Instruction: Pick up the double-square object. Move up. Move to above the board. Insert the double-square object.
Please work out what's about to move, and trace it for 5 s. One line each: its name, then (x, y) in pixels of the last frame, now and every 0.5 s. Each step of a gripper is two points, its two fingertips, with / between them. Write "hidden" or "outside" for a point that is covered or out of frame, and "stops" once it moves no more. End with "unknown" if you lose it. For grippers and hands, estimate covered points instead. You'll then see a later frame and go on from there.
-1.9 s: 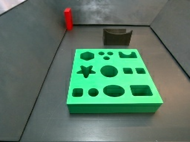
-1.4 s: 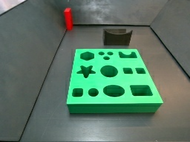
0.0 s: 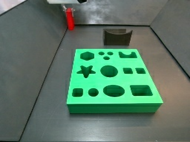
red double-square peg: (70, 19) (70, 18) (70, 17) (70, 12) (69, 5) hidden hidden hidden hidden hidden hidden
gripper: (74, 16)/(67, 16) (74, 16)/(68, 16) (74, 16)/(68, 16) (74, 8)/(67, 8) outside outside outside outside outside outside outside

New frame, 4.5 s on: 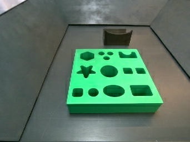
red double-square peg: hidden hidden (93, 1) (97, 1) (106, 5) (117, 8) (125, 10) (133, 12) (141, 14) (149, 13) (153, 20)
gripper: outside outside outside outside outside outside outside (147, 0)/outside (156, 2)/(139, 0) (161, 1)/outside (163, 15)/(150, 12)

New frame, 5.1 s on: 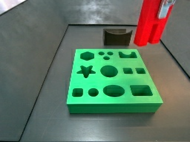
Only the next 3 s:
red double-square peg: (153, 21) (142, 37) (138, 40) (133, 51) (136, 55) (137, 57) (138, 58)
gripper: (162, 20)/(150, 16) (148, 36)/(143, 30) (143, 40)/(139, 34) (137, 51)/(133, 45) (141, 56)/(137, 49) (145, 56)/(140, 50) (140, 63)/(136, 56)

